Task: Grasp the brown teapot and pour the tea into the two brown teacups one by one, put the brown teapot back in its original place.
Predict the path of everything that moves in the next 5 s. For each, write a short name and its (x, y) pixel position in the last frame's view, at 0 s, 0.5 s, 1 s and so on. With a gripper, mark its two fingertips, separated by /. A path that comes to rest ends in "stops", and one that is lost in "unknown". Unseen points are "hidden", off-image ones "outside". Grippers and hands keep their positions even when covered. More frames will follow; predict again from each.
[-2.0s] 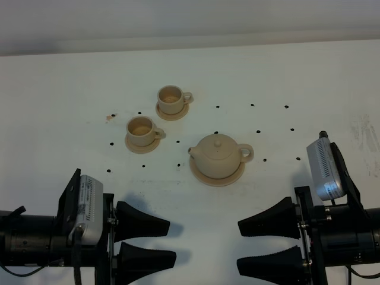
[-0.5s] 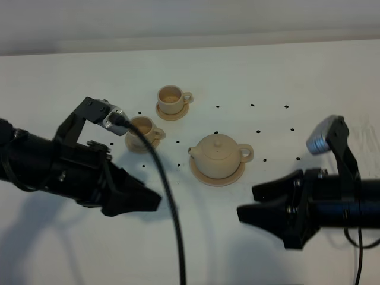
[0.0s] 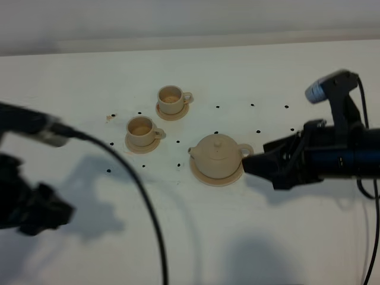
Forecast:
right gripper: (244, 162)/(243, 167) (244, 131)/(244, 135) (240, 115)/(240, 119) (237, 96)/(238, 100) (231, 99)/(232, 103) (233, 115)/(244, 121) (234, 131)/(256, 139) (236, 147)/(267, 158) (241, 155)/(264, 165) (240, 155)/(260, 166) (242, 154)/(263, 168)

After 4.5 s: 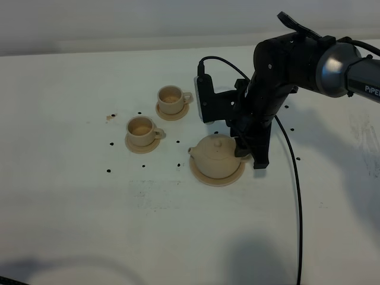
brown teapot: (219, 156) (219, 156) (219, 156) (218, 156) (219, 157) (218, 159) (205, 129) (192, 92) (200, 88) (202, 83) (199, 79)
right gripper: (240, 155)/(260, 166) (242, 154)/(263, 168) (245, 154)/(267, 170) (244, 152)/(266, 170) (245, 154)/(264, 171) (243, 156)/(258, 172) (229, 130)/(236, 148) (212, 98)/(211, 120) (222, 94)/(222, 116) (224, 91)/(226, 113) (220, 88)/(225, 112)

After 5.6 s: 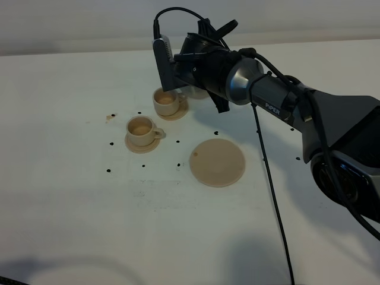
brown teapot: (197, 78) hidden hidden hidden hidden hidden (190, 74) hidden hidden hidden hidden
right gripper: (217, 85)/(224, 111) (214, 83)/(222, 108) (213, 80)/(222, 105) (211, 78)/(221, 102) (210, 76)/(222, 100) (210, 73)/(223, 95) (208, 71)/(222, 92) (208, 72)/(221, 94) (208, 76)/(219, 100) (207, 84)/(214, 109) (205, 102)/(199, 126)

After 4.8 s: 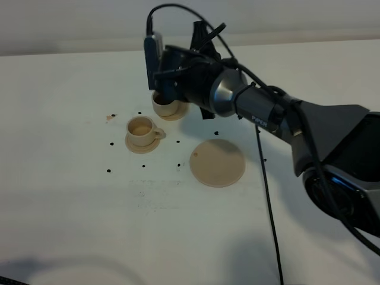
brown teapot: hidden (189, 107) (198, 109) hidden hidden (167, 107) (165, 107) (162, 107) (163, 104) (162, 102) (161, 100)
right gripper: (205, 92)/(208, 118) (205, 116)/(186, 139) (215, 119)/(191, 137) (198, 118)/(189, 140) (180, 117)/(188, 144) (183, 110)/(195, 134) (183, 108)/(196, 131) (180, 106)/(195, 127) (180, 101)/(197, 121) (180, 97)/(198, 117) (179, 93)/(199, 114)

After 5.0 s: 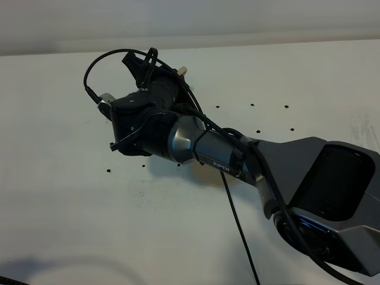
brown teapot: (161, 100) (161, 99) (161, 98) (160, 97) (160, 101) (163, 103) (143, 103) (119, 128) (121, 157) (135, 155) (184, 152)
right gripper: (179, 93)/(199, 114) (178, 91)/(200, 112) (178, 90)/(202, 110) (178, 88)/(204, 109) (177, 95)/(199, 115) (181, 101)/(195, 124) (163, 111)/(160, 139) (136, 144)/(114, 169) (137, 175)/(103, 194) (152, 173)/(116, 193) (200, 171)/(162, 186)

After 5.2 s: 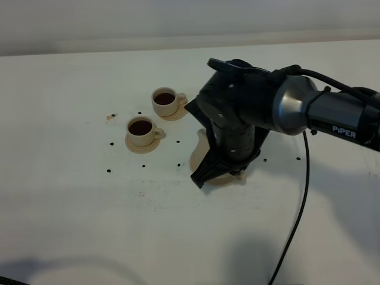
right gripper: (235, 173)/(197, 184) (231, 170)/(194, 180) (231, 173)/(194, 182) (229, 177)/(195, 183) (268, 207)/(237, 211) outside outside outside outside outside outside

